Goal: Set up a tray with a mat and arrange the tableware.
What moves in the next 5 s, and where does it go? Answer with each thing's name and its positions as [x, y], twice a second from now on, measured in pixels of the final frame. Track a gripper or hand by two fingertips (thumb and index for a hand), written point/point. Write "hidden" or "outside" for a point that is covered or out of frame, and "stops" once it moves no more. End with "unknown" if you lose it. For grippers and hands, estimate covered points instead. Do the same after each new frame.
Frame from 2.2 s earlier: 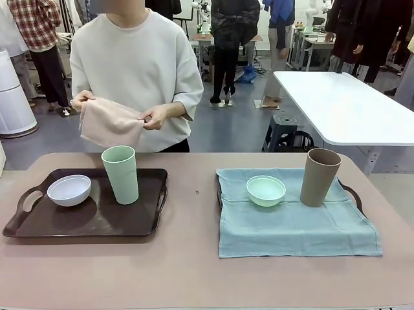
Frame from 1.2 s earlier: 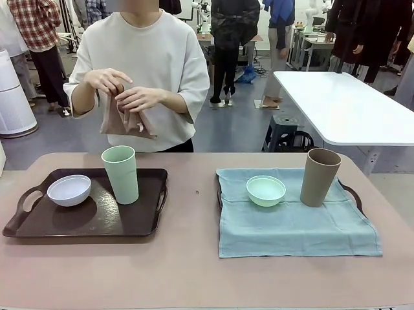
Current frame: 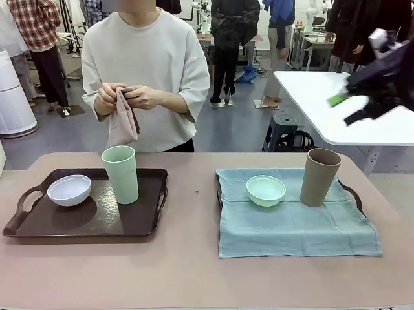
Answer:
pink cloth mat: [123, 119] [126, 122] [135, 130] [128, 123] [119, 111] [115, 101] [113, 105] [123, 111] [127, 115] [124, 118] [120, 120]
hand on the left: [119, 88]/[126, 87] [111, 91]/[116, 95] [97, 94]/[101, 101] [74, 80]/[79, 87] [65, 56]/[72, 64] [80, 33]/[88, 39] [103, 42]/[110, 48] [114, 59]/[119, 64] [112, 75]/[118, 79] [110, 76]/[116, 79] [109, 78]/[115, 79]
hand on the right: [127, 89]/[124, 94] [136, 96]/[133, 100] [154, 101]/[151, 106] [172, 104]/[168, 110] [176, 112]/[170, 118] [161, 122]/[156, 128] [136, 104]/[131, 106] [122, 75]/[117, 74] [125, 73]/[120, 75] [122, 76]/[118, 79] [118, 79]/[115, 84]
robot's left gripper: outside outside outside outside [18, 108]/outside [41, 122]/[10, 124] [41, 122]/[9, 124] [46, 140]/[15, 142] [50, 156]/[19, 156] [52, 162]/[21, 163] [52, 160]/[21, 161]
robot's right gripper: [344, 124]/[328, 106] [269, 133]/[249, 132] [263, 133]/[244, 136] [256, 128]/[239, 134] [193, 143]/[186, 156] [171, 146]/[170, 158] [171, 146]/[170, 158] [158, 154]/[159, 168] [151, 165]/[150, 179] [146, 169]/[142, 183] [145, 170]/[141, 184]

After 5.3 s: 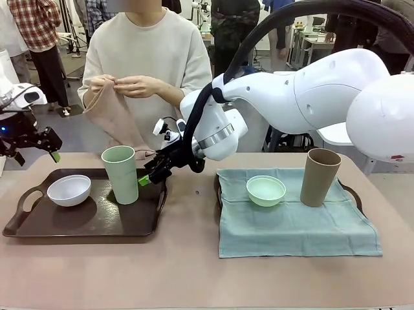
pink cloth mat: [118, 121] [124, 123] [127, 124] [129, 125] [129, 125] [128, 124] [127, 123] [126, 122] [125, 121] [124, 116] [118, 108]
tall green cup: [122, 174] [122, 174] [120, 172] [117, 170] [116, 170] [115, 170] [114, 170] stops
hand on the left: [108, 79]/[115, 79] [115, 81]/[123, 81] [117, 85]/[124, 86] [120, 88]/[124, 91] [118, 87]/[122, 91] [115, 86]/[120, 90] [112, 84]/[117, 89] [101, 84]/[105, 90] [87, 85]/[90, 91] [80, 74]/[83, 80] [61, 69]/[69, 77]
hand on the right: [116, 81]/[114, 87] [123, 83]/[118, 88] [126, 87]/[122, 91] [129, 90]/[127, 95] [129, 90]/[126, 94] [128, 89]/[124, 92] [126, 87]/[122, 91] [136, 89]/[133, 92] [149, 92]/[146, 95] [157, 82]/[152, 87] [168, 75]/[162, 79]
robot's left gripper: [55, 160]/[23, 163] [58, 169]/[27, 174] [66, 173]/[36, 178] [70, 175]/[41, 180] [73, 180]/[44, 184] [72, 185]/[43, 188] [70, 180]/[41, 182] [68, 184]/[38, 185] [70, 189]/[40, 191] [64, 192]/[50, 193] [60, 193]/[55, 193]
robot's right gripper: [147, 167]/[141, 181] [140, 179]/[134, 194] [139, 175]/[134, 189] [129, 178]/[125, 191] [123, 177]/[119, 192] [118, 170]/[114, 186] [117, 171]/[113, 186] [116, 169]/[114, 185] [118, 168]/[116, 184] [110, 175]/[108, 183] [109, 174]/[108, 183]

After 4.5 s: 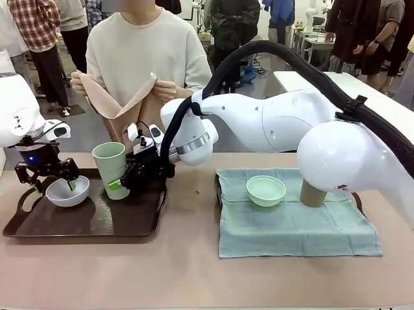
pink cloth mat: [124, 116] [118, 108] [119, 104] [120, 99] [119, 119] [107, 146] [93, 181] [87, 205] [88, 212] stops
white bowl: [68, 191] [68, 191] [71, 189] [74, 187] [54, 143] [47, 128] stops
tall green cup: [113, 170] [111, 170] [114, 163] [117, 156] [100, 130] [95, 122] stops
hand on the left: [80, 74]/[83, 80] [61, 69]/[69, 77] [59, 59]/[67, 66] [58, 48]/[65, 54] [52, 79]/[50, 85] [32, 128]/[27, 134] [8, 177]/[5, 186] [1, 197]/[0, 210] [16, 179]/[11, 187] outside outside
hand on the right: [157, 82]/[152, 87] [168, 75]/[162, 79] [171, 65]/[166, 70] [175, 56]/[169, 61] [176, 95]/[171, 102] [170, 136]/[168, 144] [160, 177]/[160, 187] [151, 207]/[155, 219] [166, 179]/[166, 188] [177, 150]/[176, 156] [184, 148]/[186, 154]
robot's left gripper: [64, 192]/[50, 193] [60, 193]/[55, 193] [59, 191]/[56, 191] [56, 188]/[55, 188] [36, 140]/[34, 140] [27, 130]/[25, 130] stops
robot's right gripper: [110, 175]/[108, 183] [109, 174]/[108, 183] [111, 171]/[110, 184] [117, 157]/[115, 170] [105, 131]/[99, 148] [100, 125]/[92, 144] stops

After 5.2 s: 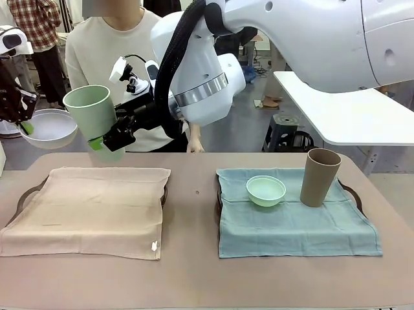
white bowl: [49, 129] [52, 150] [59, 170] [61, 177] [69, 183] [76, 187] [82, 189] stops
tall green cup: [95, 123] [113, 128] [127, 155] [131, 159] [129, 168] [128, 173] [128, 176] [130, 177] stops
hand on the left: outside [103, 154]/[102, 160] [109, 154]/[107, 161] outside [131, 149]/[129, 156] [129, 149]/[127, 157] [126, 150]/[123, 158] stops
hand on the right: [189, 150]/[193, 156] [190, 152]/[193, 158] outside outside outside outside outside outside outside outside [201, 151]/[205, 159]
robot's left gripper: [29, 132]/[27, 132] [34, 155]/[32, 155] [41, 174]/[40, 175] [44, 181]/[42, 181] [51, 189]/[50, 189] [62, 193]/[60, 193] [65, 194]/[64, 194] [72, 194]/[53, 197] [66, 186]/[49, 190] [55, 158]/[36, 159] [76, 150]/[57, 147]
robot's right gripper: [101, 127]/[94, 145] [115, 132]/[109, 149] [126, 156]/[121, 172] [129, 161]/[124, 176] [130, 171]/[125, 185] [126, 175]/[121, 189] [127, 177]/[122, 191] [133, 179]/[126, 194] [157, 183]/[148, 200] [200, 165]/[183, 181] [248, 163]/[220, 178]

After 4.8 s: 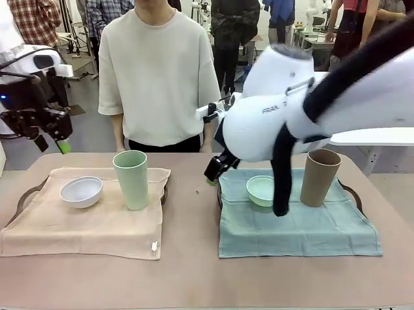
robot's left gripper: [64, 151]/[45, 150] [84, 150]/[65, 147] [84, 150]/[65, 147] [84, 150]/[65, 147] [84, 150]/[65, 147] [69, 144]/[50, 144] [38, 134]/[20, 140] outside outside outside outside
robot's right gripper: [232, 167]/[210, 182] [243, 158]/[208, 172] [242, 156]/[207, 170] [242, 156]/[207, 171] [242, 156]/[207, 171] [300, 142]/[264, 147] [408, 134]/[372, 119] outside outside outside outside

